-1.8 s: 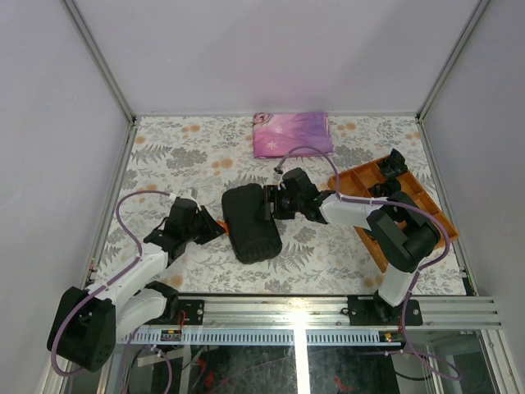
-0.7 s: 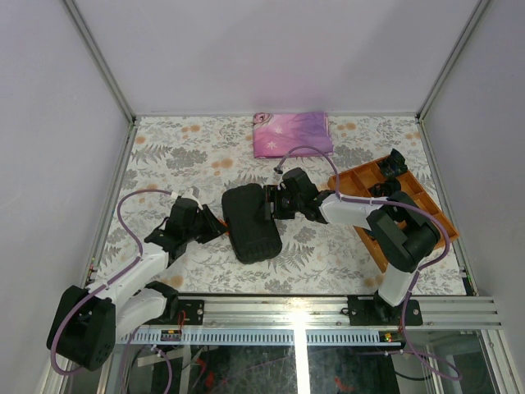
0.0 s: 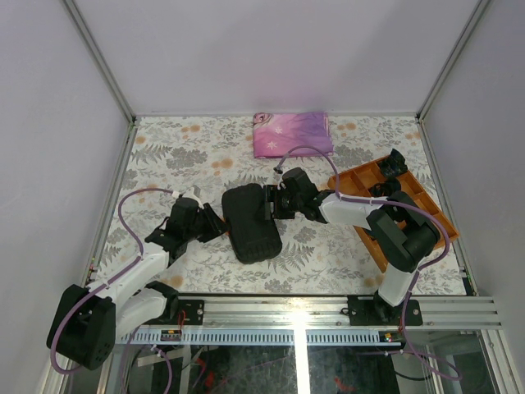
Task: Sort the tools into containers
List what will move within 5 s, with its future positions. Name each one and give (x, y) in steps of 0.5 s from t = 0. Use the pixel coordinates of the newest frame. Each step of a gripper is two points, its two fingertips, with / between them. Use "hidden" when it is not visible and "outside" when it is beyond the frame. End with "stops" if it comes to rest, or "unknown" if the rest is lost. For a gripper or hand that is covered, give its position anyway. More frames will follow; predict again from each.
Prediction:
black tool case with orange latch: (251, 222) (251, 222) (251, 222) (252, 222) (253, 222) (262, 220) stops
robot's left gripper: (225, 228)/(230, 226) (224, 228)/(230, 225) (231, 220)/(237, 217) (222, 218)/(228, 215) (225, 230)/(232, 226) (239, 225)/(245, 223) (231, 224)/(240, 220) (226, 236)/(234, 231) (227, 235)/(235, 230) stops
robot's right gripper: (257, 218)/(272, 217) (257, 218)/(272, 217) (257, 218)/(272, 217) (257, 218)/(272, 217) (258, 217)/(273, 216) (270, 212)/(285, 212) stops

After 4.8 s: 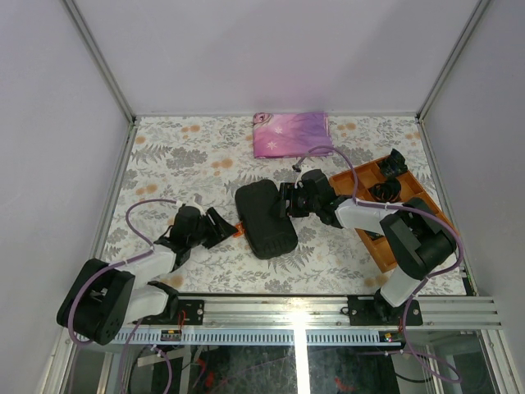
robot's left gripper: (227, 234)/(236, 228) (230, 232)/(237, 226) (235, 235)/(239, 232) (237, 231)/(240, 229) (237, 233)/(240, 230) (237, 233)/(240, 230) (234, 232)/(238, 230) (223, 232)/(230, 228) (231, 231)/(237, 228) stops

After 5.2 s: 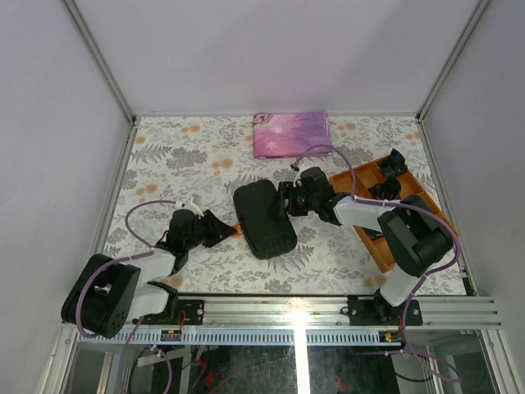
robot's left gripper: (232, 231)/(236, 228) (232, 230)/(236, 228) (235, 227)/(239, 225) (236, 230)/(240, 228) (235, 229)/(237, 228) (231, 228)/(233, 226) (235, 224)/(238, 222) (238, 221)/(242, 219) (240, 220)/(245, 217) stops

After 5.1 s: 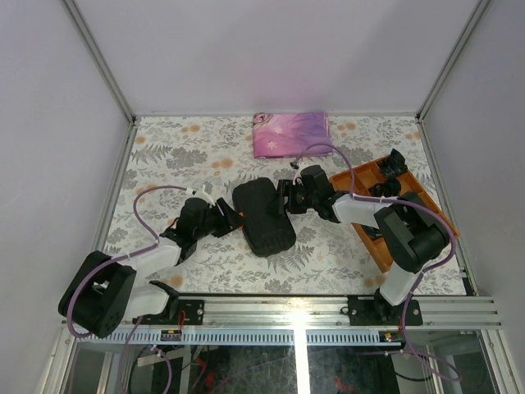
black tool case with orange latch: (263, 217) (263, 217) (263, 217) (263, 217) (263, 217) (263, 217) (263, 217) (263, 217) (263, 217) (272, 223) (280, 228)
robot's left gripper: (239, 223)/(247, 218) (237, 224)/(245, 219) (235, 225)/(245, 220) (233, 226)/(245, 220) (230, 226)/(244, 219) (233, 228)/(245, 221) (235, 226)/(246, 220) (238, 225)/(248, 219) (240, 223)/(250, 217) (230, 222)/(244, 215) (205, 201)/(227, 192)
robot's right gripper: (269, 211)/(282, 210) (269, 211)/(282, 210) (269, 211)/(282, 210) (269, 211)/(282, 210) (269, 211)/(282, 210) (268, 211)/(282, 210) (268, 211)/(281, 210) (268, 211)/(281, 210) (268, 211)/(281, 210) (274, 216)/(288, 215) (295, 199)/(320, 195)

